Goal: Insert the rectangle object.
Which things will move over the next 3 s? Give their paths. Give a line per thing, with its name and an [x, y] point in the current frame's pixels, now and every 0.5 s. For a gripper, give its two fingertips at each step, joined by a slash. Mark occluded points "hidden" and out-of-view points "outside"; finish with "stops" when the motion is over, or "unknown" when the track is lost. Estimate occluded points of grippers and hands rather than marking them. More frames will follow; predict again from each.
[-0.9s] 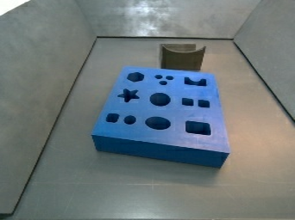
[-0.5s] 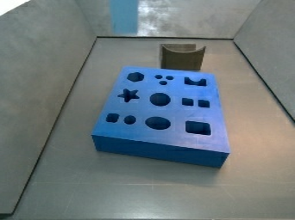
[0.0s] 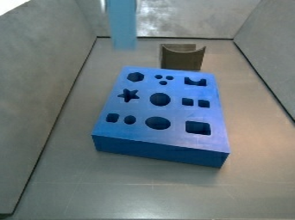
light blue rectangular block: [123, 18] [135, 7] [154, 13] [178, 46] [196, 82] [206, 104] [205, 104]
gripper: [138, 5]/[113, 5] outside outside [195, 53]/[166, 52] [211, 96]/[185, 94] [225, 104]/[200, 102] [221, 105]/[197, 104]

